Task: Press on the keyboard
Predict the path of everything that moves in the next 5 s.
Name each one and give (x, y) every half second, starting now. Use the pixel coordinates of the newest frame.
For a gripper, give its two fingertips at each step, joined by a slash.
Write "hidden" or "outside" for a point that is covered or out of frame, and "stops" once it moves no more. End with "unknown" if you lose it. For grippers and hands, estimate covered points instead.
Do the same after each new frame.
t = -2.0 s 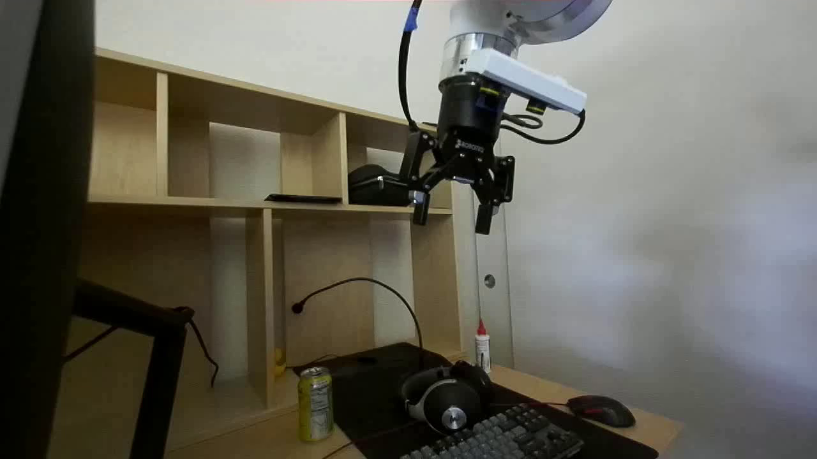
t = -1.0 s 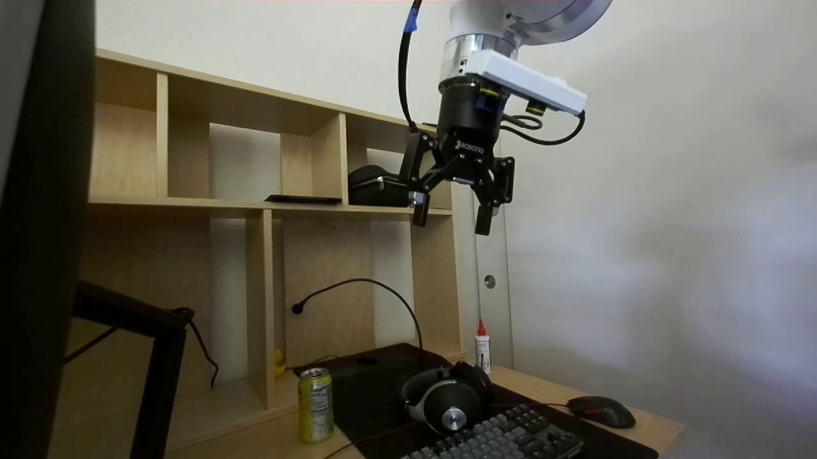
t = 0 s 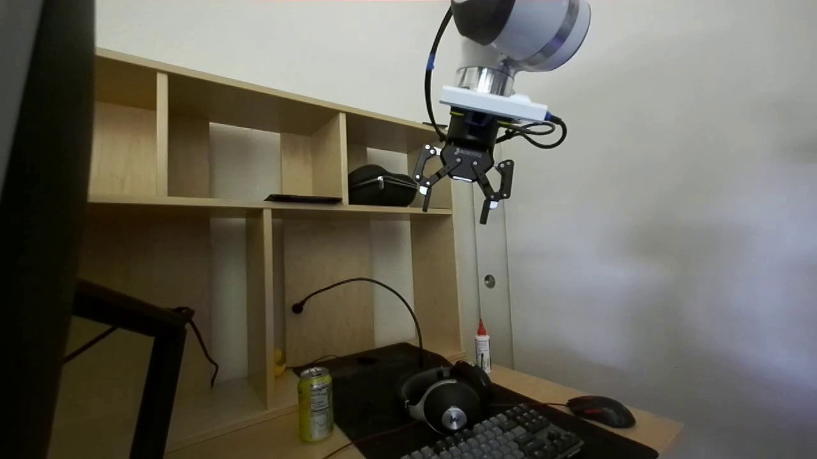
gripper: (480, 223)/(428, 212) (501, 266)/(444, 259) (520, 292)/(461, 286) (512, 331)/(450, 330) (504, 343)/(442, 341) (413, 297)/(350, 284) (395, 290)/(331, 274) (377, 364)/(316, 349) (371, 367)/(312, 350) (364, 385)/(307, 369) (362, 391)/(306, 375)

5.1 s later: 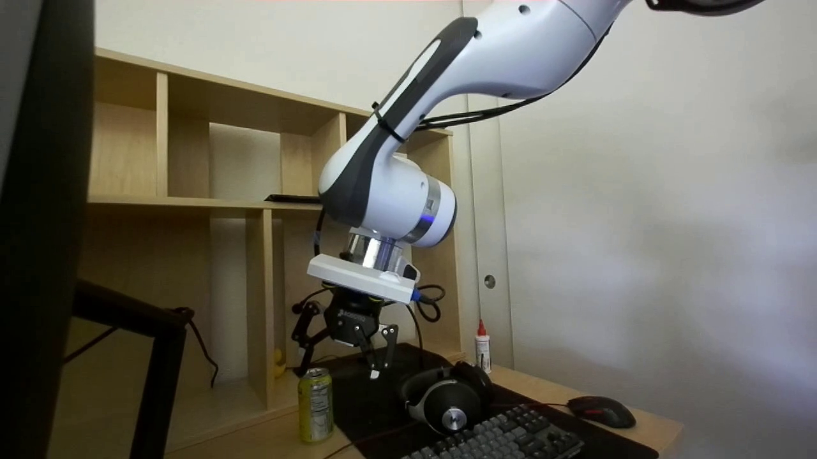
gripper: (361, 391)/(306, 374) (361, 390)/(306, 373) (369, 394)/(313, 378) (381, 397)/(326, 384) (381, 397)/(326, 384) (381, 397)/(326, 384) (384, 436)/(331, 421) (379, 450)/(328, 434) outside/(322, 452) stops

